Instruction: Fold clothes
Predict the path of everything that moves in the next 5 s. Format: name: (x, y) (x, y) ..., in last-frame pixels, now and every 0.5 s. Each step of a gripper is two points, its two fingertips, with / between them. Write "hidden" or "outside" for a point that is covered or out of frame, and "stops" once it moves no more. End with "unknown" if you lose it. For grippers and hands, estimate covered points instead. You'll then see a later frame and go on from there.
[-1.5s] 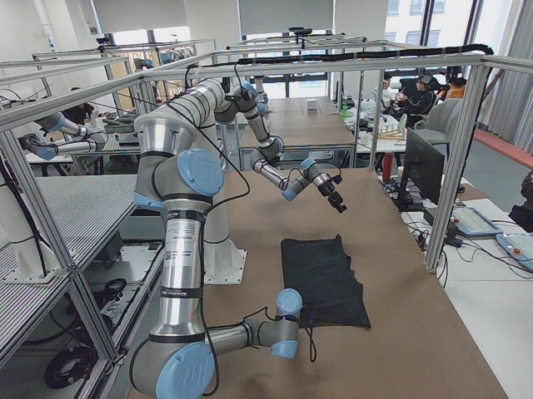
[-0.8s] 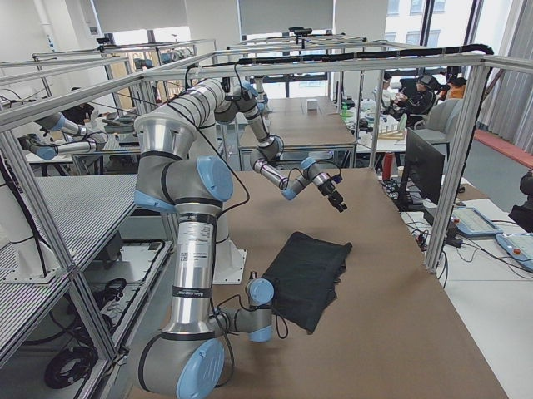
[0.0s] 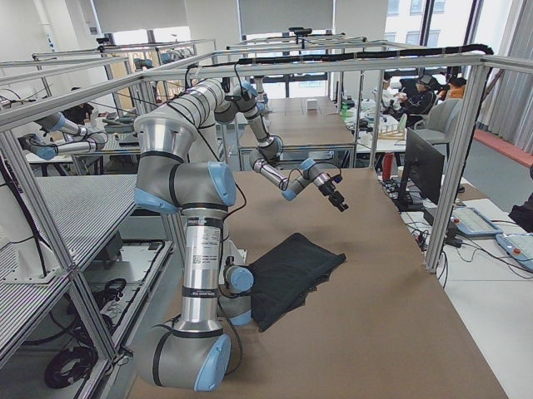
left gripper: (222, 283)/(225, 283) (252, 285)/(256, 286) (282, 288)/(288, 288) (298, 290)/(305, 291) (307, 292)/(314, 293) (315, 295)/(322, 295) (317, 295)/(324, 295) stops
right gripper: (342, 211)/(348, 207) (339, 216)/(345, 213) (336, 221)/(342, 219) (327, 225)/(333, 223) (315, 228)/(320, 226) (303, 232)/(307, 230) (300, 233)/(303, 231) (298, 234)/(302, 233) (297, 234)/(300, 232) (296, 233)/(299, 232) (307, 232)/(310, 231)

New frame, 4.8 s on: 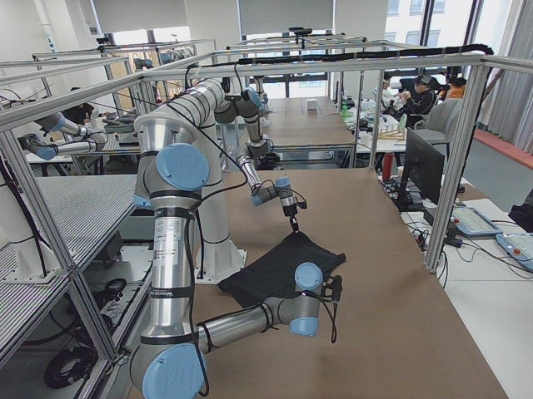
black folded T-shirt: (283, 274) (300, 270) (317, 266) (334, 261) stops
left gripper: (318, 297)/(325, 297) (320, 297)/(326, 297) (321, 297)/(328, 297) (323, 298)/(330, 297) (325, 295)/(332, 294) (329, 291)/(335, 289) (338, 285)/(342, 283) (346, 279)/(349, 277) stops
right gripper: (296, 233)/(298, 232) (320, 232)/(322, 231) (344, 231)/(346, 230) (368, 230)/(370, 229) (377, 230)/(380, 229) (382, 229)/(385, 227) (379, 222)/(381, 220) (375, 216)/(378, 213) (373, 213)/(375, 211) stops

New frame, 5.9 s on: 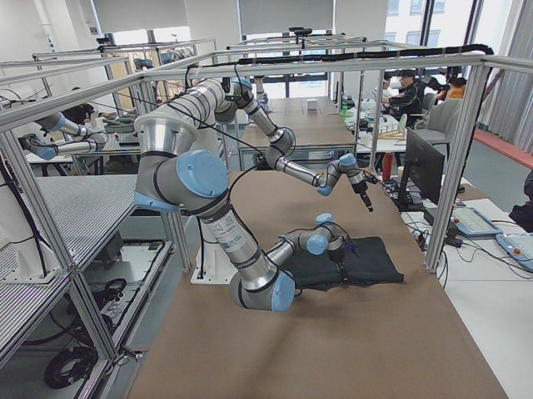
left gripper: (346, 284)/(346, 280) (347, 288)/(348, 285) (349, 291)/(350, 289) (352, 292)/(354, 290) (355, 295)/(356, 293) (357, 299)/(359, 297) (357, 299)/(359, 297) (356, 296)/(358, 293) stops

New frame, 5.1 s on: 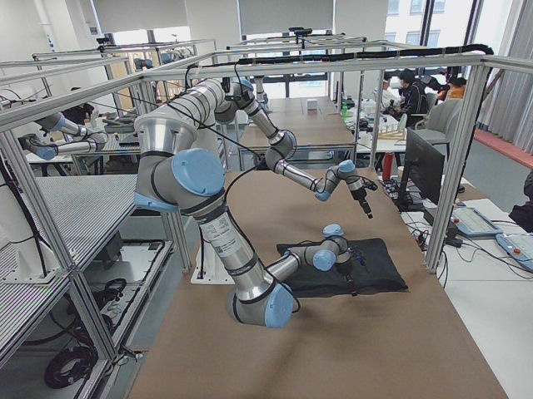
left gripper: (354, 296)/(356, 293) (354, 300)/(356, 297) (355, 304)/(357, 301) (356, 301)/(358, 298) (358, 285)/(360, 283) (363, 280)/(366, 278) (370, 279)/(373, 277) (376, 288)/(379, 286) (377, 299)/(382, 297) (362, 282)/(366, 280) (344, 271)/(349, 270)
right gripper: (370, 219)/(372, 216) (369, 220)/(372, 217) (369, 221)/(372, 219) (369, 221)/(372, 218) (370, 218)/(373, 215) (372, 213)/(374, 211) (373, 208)/(376, 206) (375, 206)/(377, 203) stops

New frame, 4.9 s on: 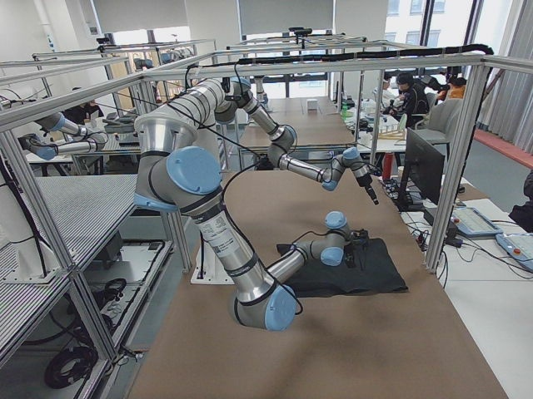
left gripper: (350, 268)/(355, 267) (327, 279)/(333, 278) (319, 284)/(325, 283) (314, 286)/(320, 285) (300, 279)/(306, 278) (288, 284)/(294, 283) (290, 289)/(294, 289) (291, 294)/(294, 293) (292, 286)/(295, 286) (293, 280)/(295, 280) (292, 274)/(294, 274)
right gripper: (376, 205)/(378, 203) (376, 203)/(380, 201) (376, 203)/(379, 200) (376, 203)/(379, 200) (375, 203)/(379, 201) (375, 204)/(377, 201) (374, 204)/(376, 201) (373, 204)/(376, 201) (373, 204)/(376, 201) (365, 203)/(368, 201) (347, 202)/(350, 200)

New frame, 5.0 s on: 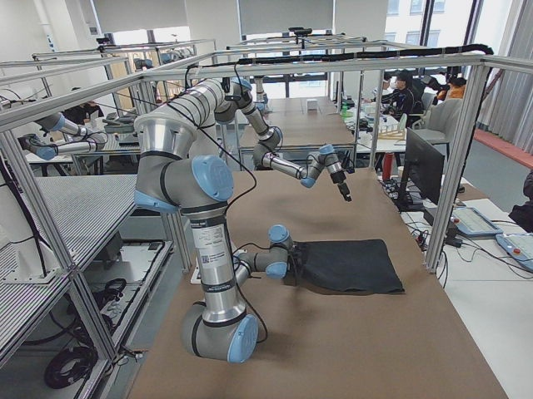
right gripper: (347, 202)/(351, 199) (321, 219)/(325, 217) (297, 234)/(302, 232) (290, 235)/(294, 234) (282, 237)/(286, 235) (276, 238)/(281, 236) (276, 239)/(281, 238) (277, 242)/(281, 240) stops

